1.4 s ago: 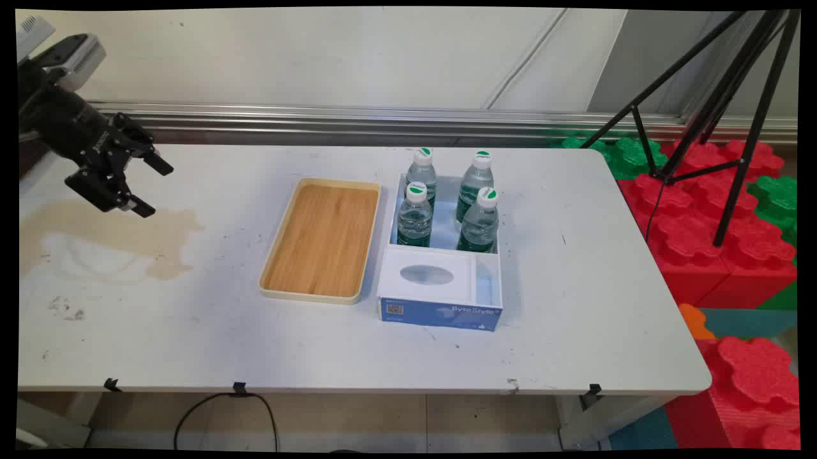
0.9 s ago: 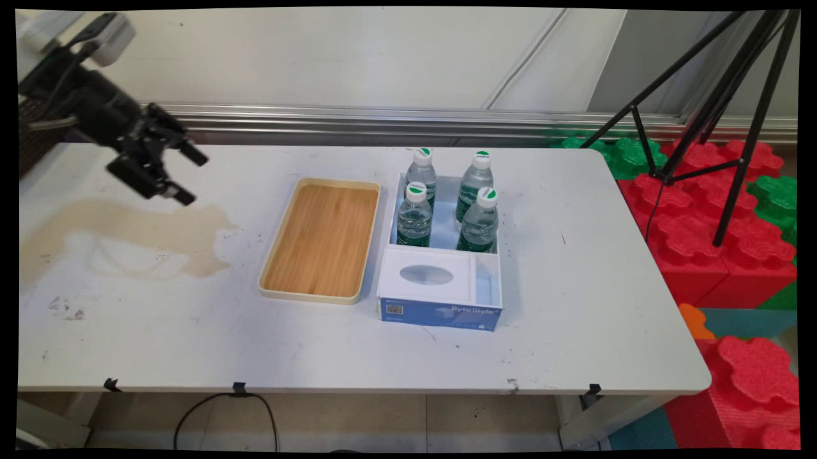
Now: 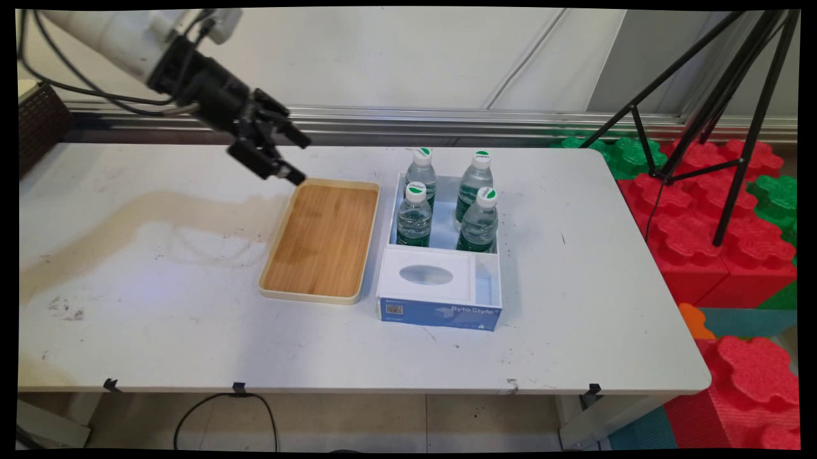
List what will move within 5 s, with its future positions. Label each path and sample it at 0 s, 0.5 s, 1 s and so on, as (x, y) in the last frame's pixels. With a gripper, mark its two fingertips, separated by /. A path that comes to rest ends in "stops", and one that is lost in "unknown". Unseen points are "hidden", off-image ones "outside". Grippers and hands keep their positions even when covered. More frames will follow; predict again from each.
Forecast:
water bottle with green label: (420, 189) (420, 189) (420, 189) (420, 189) (420, 189) (422, 188) (420, 173) (403, 143) (367, 123) (338, 139) (336, 159)
black robot gripper: (303, 181)/(308, 143) (348, 178)/(351, 141) (382, 182)/(380, 147) (403, 189)/(400, 157) (409, 194)/(409, 162) (426, 191)/(428, 172) (428, 177)/(431, 160) (411, 148)/(415, 131) (375, 128)/(379, 112) (346, 142)/(349, 127) (343, 162)/(346, 146)

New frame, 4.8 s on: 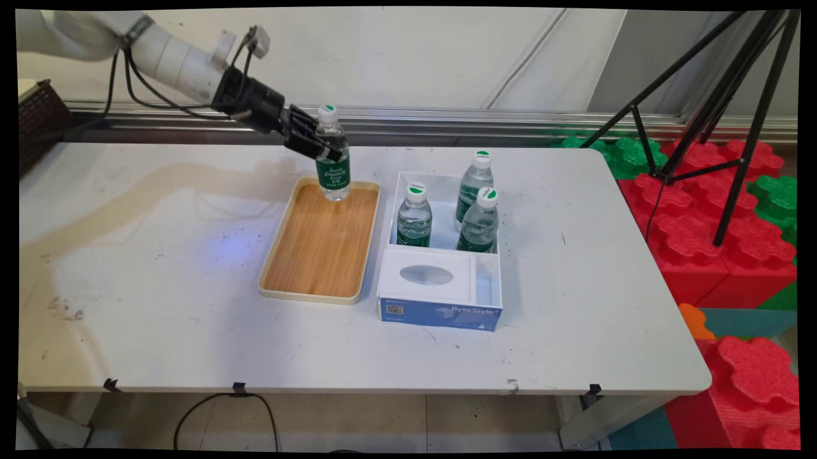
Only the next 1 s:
water bottle with green label: (332, 154) (342, 164) (342, 172)
black robot gripper: (340, 157)/(342, 142) (349, 166)/(351, 151) (349, 174)/(350, 158)

